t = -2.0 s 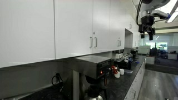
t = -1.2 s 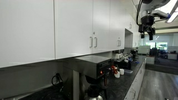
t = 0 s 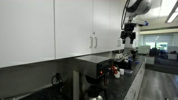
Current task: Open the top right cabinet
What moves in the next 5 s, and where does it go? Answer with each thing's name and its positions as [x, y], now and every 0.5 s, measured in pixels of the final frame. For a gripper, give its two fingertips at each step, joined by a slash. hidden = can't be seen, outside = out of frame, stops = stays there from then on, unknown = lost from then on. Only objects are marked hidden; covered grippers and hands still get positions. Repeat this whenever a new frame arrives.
gripper: [131, 44]/[124, 44] [119, 44]/[112, 45] [110, 43]/[103, 45] [105, 41]/[98, 43] [103, 41]/[96, 42] [103, 41]/[96, 42] [103, 40]/[96, 41] [103, 39]/[97, 40] [103, 38]/[96, 40] [103, 39]/[96, 41] [102, 40]/[95, 42]

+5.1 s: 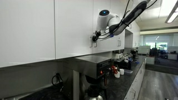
white cabinet door with metal handle: [102, 25] [102, 25] [102, 25] [102, 25] [102, 25] [103, 25] [104, 25] [105, 25] [106, 25] [108, 26] [109, 26]
gripper: [102, 40]/[95, 42] [101, 39]/[95, 42] [102, 38]/[96, 41] [104, 36]/[97, 39] [105, 35]/[98, 39] [107, 35]/[100, 39] [109, 35]/[102, 39] [111, 35]/[104, 39] [113, 35]/[107, 39] [116, 35]/[109, 39] [119, 35]/[112, 39]

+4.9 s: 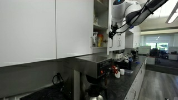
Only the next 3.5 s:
white cabinet door with metal handle: [109, 26] [111, 26] [113, 26] [115, 26] [117, 26] stops
gripper: [119, 35]/[112, 39] [122, 35]/[115, 39] [125, 35]/[118, 39] [134, 34]/[126, 38] [137, 33]/[129, 38] [137, 33]/[129, 38] [143, 30]/[135, 36] [150, 26]/[142, 32]

